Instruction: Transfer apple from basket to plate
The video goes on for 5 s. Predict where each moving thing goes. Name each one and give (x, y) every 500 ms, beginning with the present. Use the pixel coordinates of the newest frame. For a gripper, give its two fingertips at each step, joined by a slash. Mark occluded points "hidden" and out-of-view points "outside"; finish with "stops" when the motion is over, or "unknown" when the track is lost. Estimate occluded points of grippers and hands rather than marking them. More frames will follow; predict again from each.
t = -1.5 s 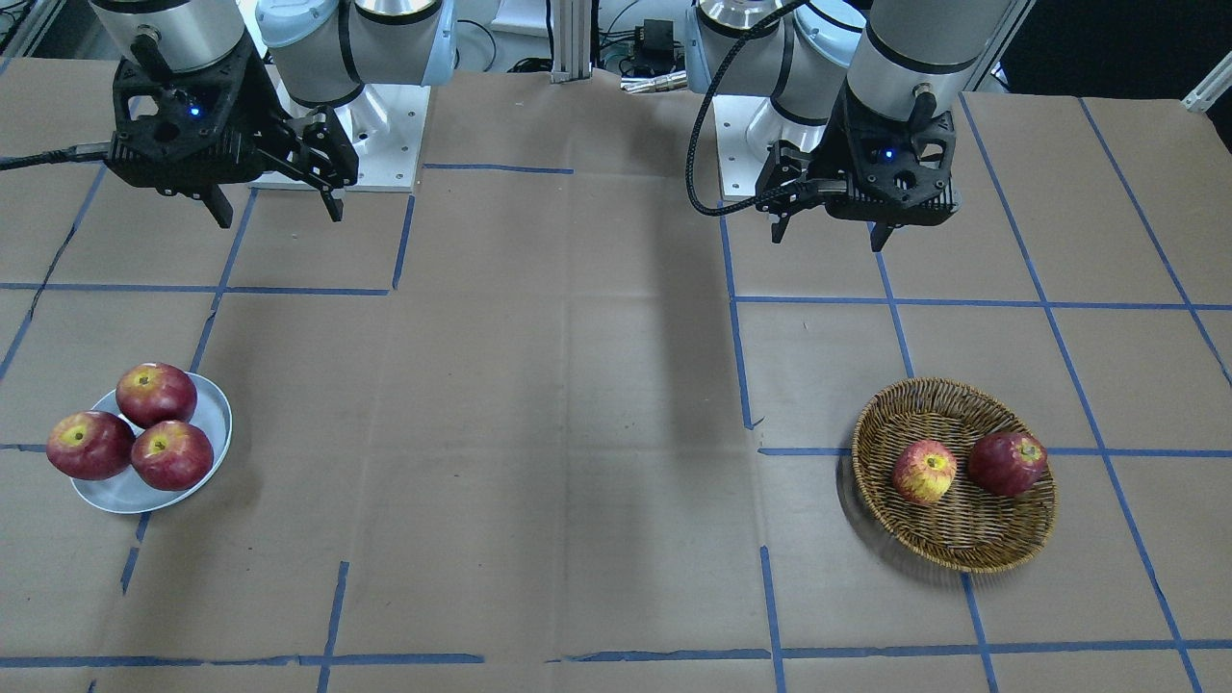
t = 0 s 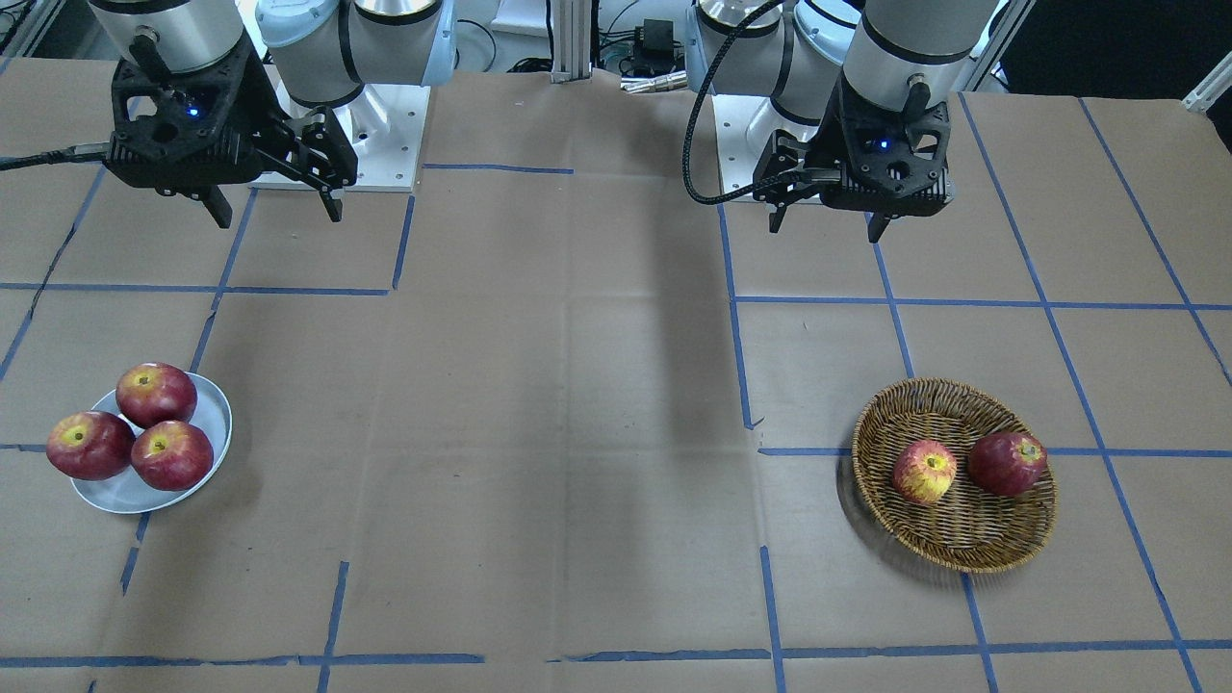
yellow-red apple: (924, 472) (924, 472) (924, 472) (924, 472) (924, 472) (924, 472) (924, 472) (924, 472) (924, 472) (924, 472) (814, 461)
robot's left gripper: (866, 238)/(776, 229) (877, 240)/(788, 226) (941, 280)/(857, 252) (950, 387)/(876, 357) (967, 462)/(893, 430) (982, 465)/(909, 455) (959, 458)/(894, 461) (953, 469)/(890, 473) (945, 474)/(889, 478) (937, 476)/(896, 480) (839, 454)/(796, 463)

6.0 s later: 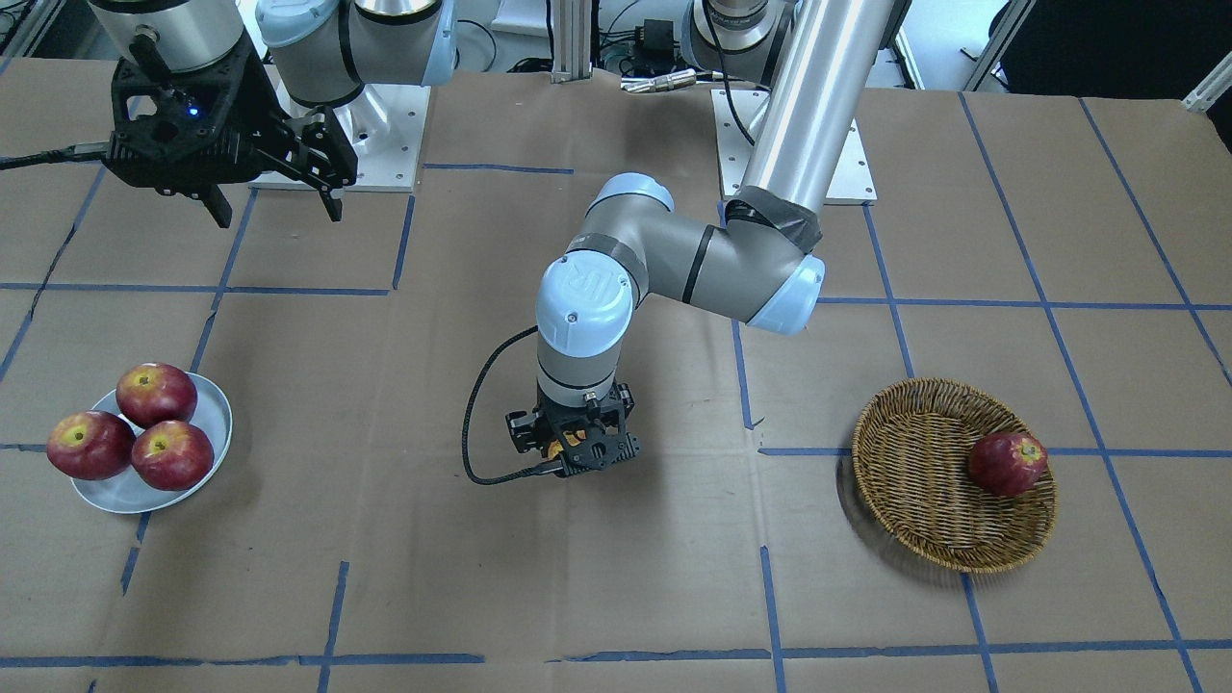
robot's left gripper: (592, 437)/(549, 449) (586, 434)/(542, 446) (588, 434)/(544, 446) (598, 429)/(535, 445) (664, 391)/(588, 404) (808, 250)/(722, 252) (835, 199)/(747, 186) (835, 211)/(749, 194) (846, 212)/(760, 197) stops
robot's right gripper: (334, 215)/(233, 221) (334, 215)/(233, 221) (334, 215)/(233, 221) (334, 215)/(233, 221) (334, 216)/(234, 222) (344, 230)/(245, 233) (450, 308)/(357, 307) (562, 393)/(479, 391) (589, 434)/(515, 434) (588, 438)/(520, 438) (592, 428)/(528, 429)

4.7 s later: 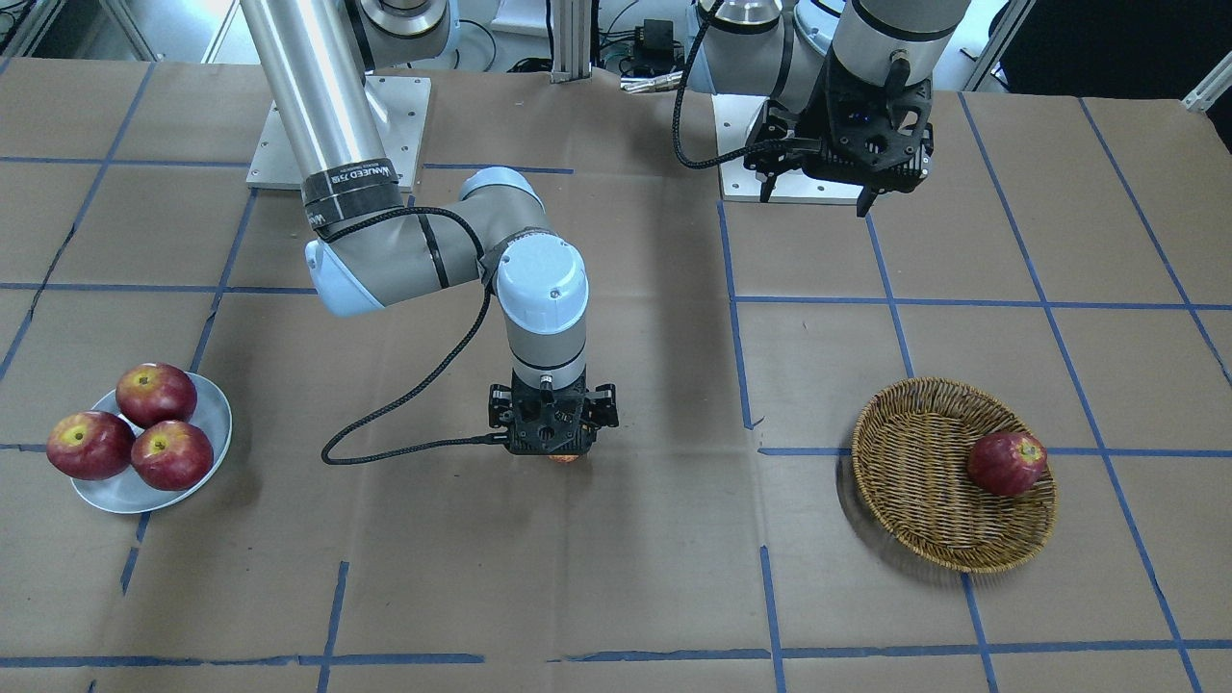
yellow-red apple: (562, 431) (562, 431) (450, 417) (326, 401) (202, 385) (161, 394) (131, 406) (112, 416) stops
robot's right gripper: (591, 432)/(523, 432) (590, 429)/(532, 430) (575, 434)/(534, 434) (451, 405)/(405, 406) (223, 380)/(172, 388) (123, 398)/(74, 410) (126, 410)/(78, 422) (147, 413)/(101, 425) (138, 418)/(87, 431) (144, 406)/(60, 427) (141, 383)/(47, 405)

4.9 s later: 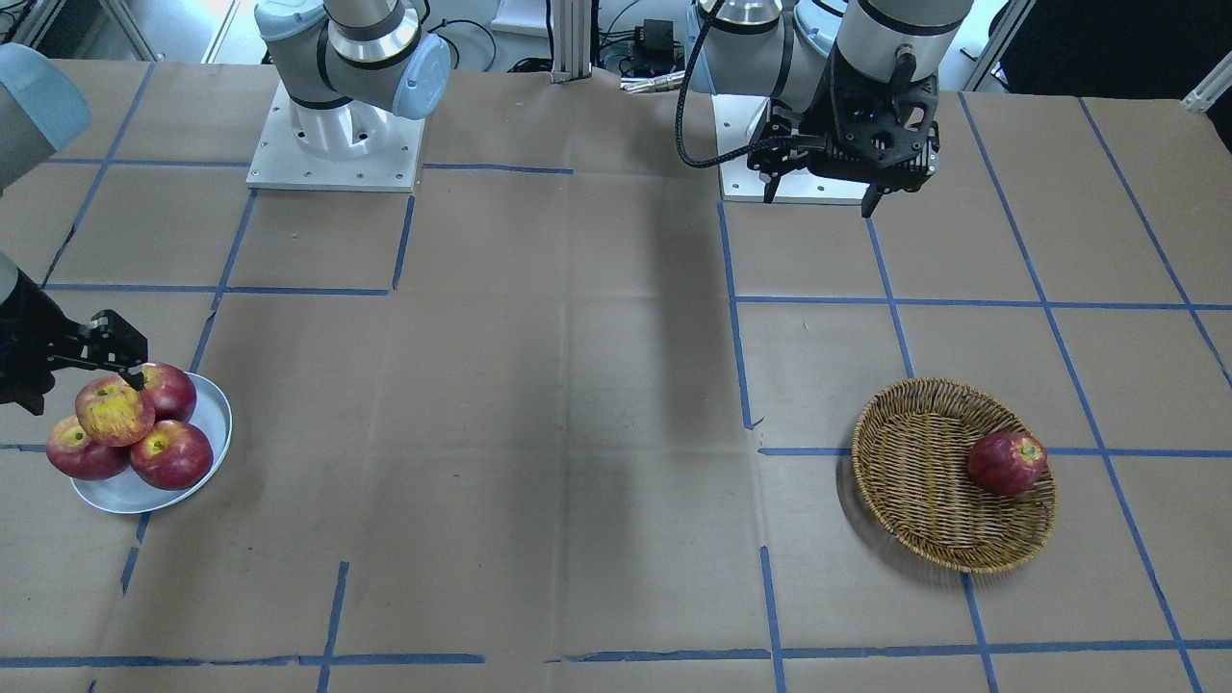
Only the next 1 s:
robot's right gripper: (139, 385)/(46, 408) (206, 316)/(107, 330) (354, 255)/(259, 250)

